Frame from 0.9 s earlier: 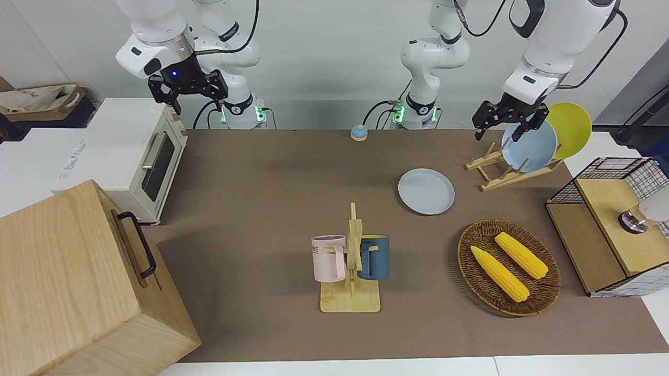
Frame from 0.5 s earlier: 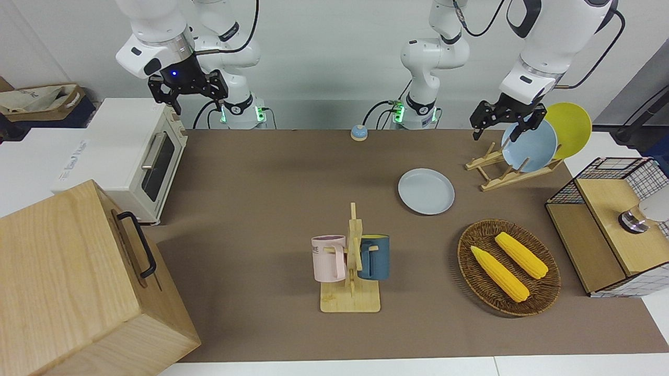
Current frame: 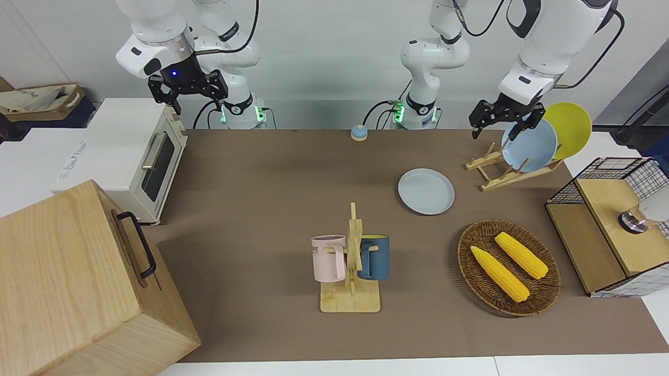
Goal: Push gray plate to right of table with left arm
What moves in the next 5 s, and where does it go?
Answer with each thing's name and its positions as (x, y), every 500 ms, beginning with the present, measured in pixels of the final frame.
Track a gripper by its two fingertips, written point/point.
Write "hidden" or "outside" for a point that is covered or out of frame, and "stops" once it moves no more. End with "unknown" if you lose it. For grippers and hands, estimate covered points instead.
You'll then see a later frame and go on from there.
gray plate: (426, 191) (426, 191) (426, 191) (426, 191) (426, 191) (426, 191) (426, 191) (426, 190) (422, 188) (411, 188) (376, 186)
right gripper: (475, 139)/(511, 140) (468, 141)/(503, 142) (462, 146)/(495, 147) (452, 162)/(482, 163) (443, 174)/(471, 174) (437, 183)/(464, 183) (437, 187)/(460, 187) (442, 189)/(454, 189) (444, 189)/(448, 189) (433, 189)/(437, 189) (399, 186)/(403, 186)

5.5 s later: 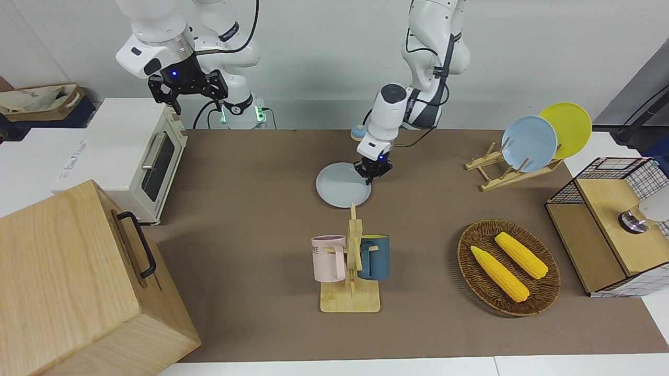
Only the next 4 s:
gray plate: (344, 185) (323, 185) (301, 185) (284, 185) stops
right gripper: (367, 184)/(370, 184) (346, 183)/(349, 183) (325, 183)/(329, 183) (307, 184)/(314, 183) (299, 186)/(323, 182) (305, 185)/(333, 182) (322, 175)/(351, 173) (340, 170)/(370, 168) (366, 166)/(398, 164)

